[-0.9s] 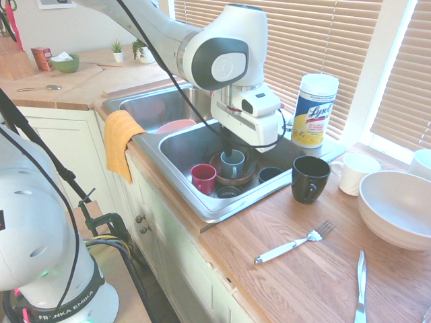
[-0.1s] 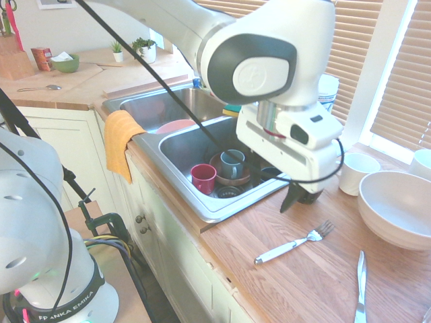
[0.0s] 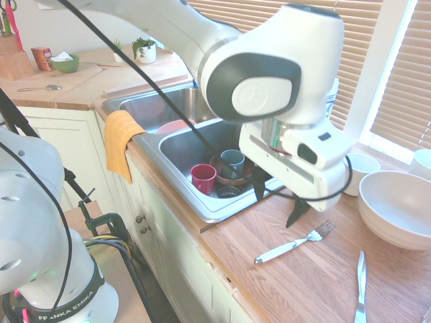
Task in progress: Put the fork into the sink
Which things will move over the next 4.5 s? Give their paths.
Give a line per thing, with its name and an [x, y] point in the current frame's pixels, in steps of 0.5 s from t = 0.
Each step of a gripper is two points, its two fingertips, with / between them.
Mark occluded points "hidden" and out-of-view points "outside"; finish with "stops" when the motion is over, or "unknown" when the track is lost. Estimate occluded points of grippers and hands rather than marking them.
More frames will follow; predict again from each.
white-handled fork: [296, 243] [296, 243] [296, 243] [295, 242] [294, 240] [287, 220] [255, 137] [247, 147] [242, 172] [240, 185]
gripper: [288, 217]/[260, 193] [296, 254]/[270, 227] [301, 255]/[275, 229] [295, 250]/[279, 233] [291, 247]/[285, 240] [290, 223]/[290, 223] [264, 133]/[264, 133] [245, 144]/[245, 144] [239, 171]/[239, 171] [240, 187]/[239, 187]

